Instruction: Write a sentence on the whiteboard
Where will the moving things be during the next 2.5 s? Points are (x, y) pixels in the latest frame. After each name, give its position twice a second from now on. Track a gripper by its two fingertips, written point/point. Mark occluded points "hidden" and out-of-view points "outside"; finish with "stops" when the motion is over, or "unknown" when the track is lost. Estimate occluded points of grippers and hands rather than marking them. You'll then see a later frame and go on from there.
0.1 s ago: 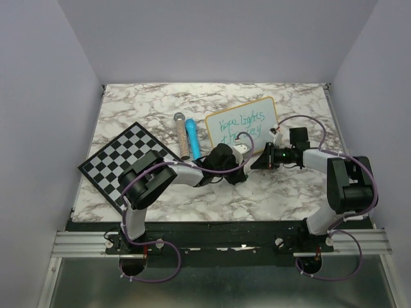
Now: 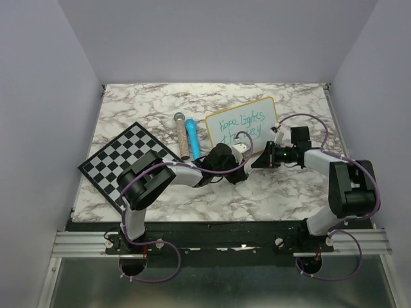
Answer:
green-capped marker: (253, 165) (257, 167) (261, 169) (265, 171) stops
robot's left gripper: (247, 176)/(247, 176) (235, 156)/(246, 168) (180, 153)/(198, 159) (175, 160)/(194, 164) (151, 143)/(171, 142) (144, 142)/(164, 143)
robot's right gripper: (251, 166)/(252, 166) (256, 172)/(257, 172) (263, 166)/(270, 169) (279, 153)/(292, 152) (299, 133)/(322, 129) (310, 124)/(335, 126)

